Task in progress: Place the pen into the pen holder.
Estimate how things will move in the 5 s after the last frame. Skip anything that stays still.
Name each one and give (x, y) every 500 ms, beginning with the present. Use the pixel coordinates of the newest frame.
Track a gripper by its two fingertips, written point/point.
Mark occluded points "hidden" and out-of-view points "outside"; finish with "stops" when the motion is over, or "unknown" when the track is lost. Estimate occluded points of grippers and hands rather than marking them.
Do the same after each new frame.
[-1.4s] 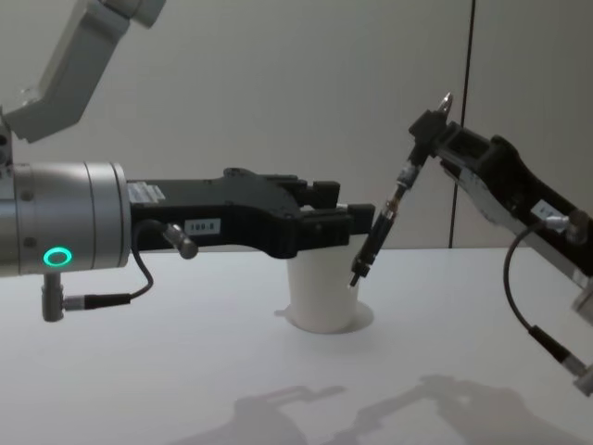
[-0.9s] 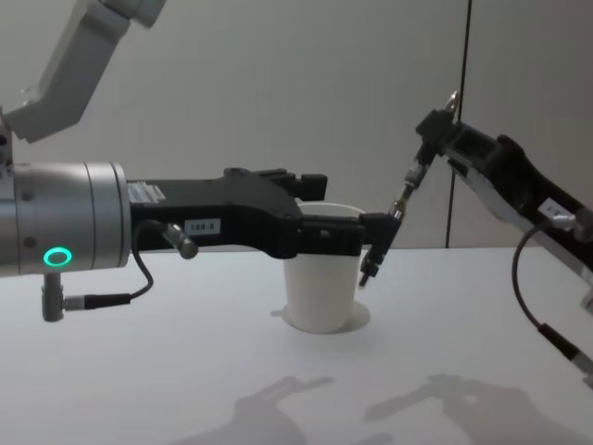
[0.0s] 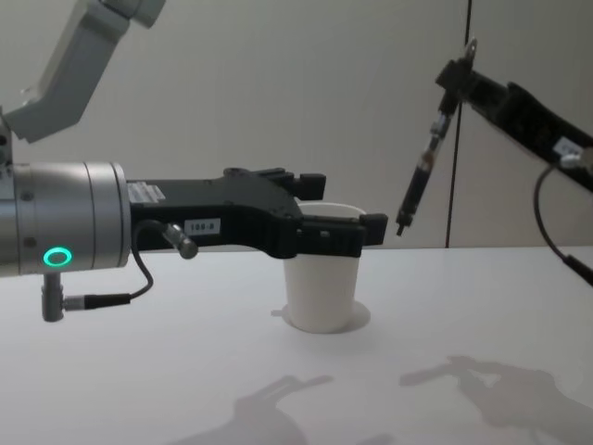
black and silver pen: (436, 138) (423, 104) (412, 85) (410, 85) (410, 82) (410, 76) (378, 82) (344, 100) (322, 117) (314, 123) (316, 121)
right gripper: (446, 74)/(459, 72) (430, 42)/(443, 39) (415, 27)/(428, 24) (409, 29)/(423, 26) (409, 27)/(423, 24) (408, 20)/(423, 17) (373, 26)/(388, 23) (335, 45)/(350, 41) (310, 66)/(325, 61) (299, 74)/(314, 69) (298, 74)/(312, 69)

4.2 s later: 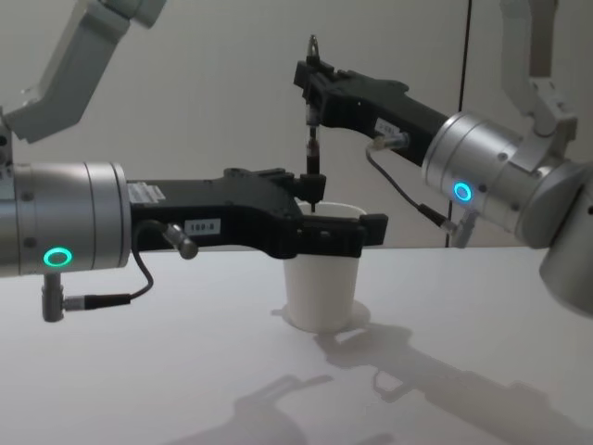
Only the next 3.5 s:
black and silver pen: (313, 124) (315, 122) (319, 121) (327, 193) (334, 246) (335, 249) stops
right gripper: (300, 74)/(315, 69) (299, 74)/(313, 69) (301, 74)/(314, 68) (297, 78)/(324, 67) (286, 83)/(340, 63) (292, 81)/(360, 56) (312, 74)/(382, 48) (331, 68)/(404, 40)

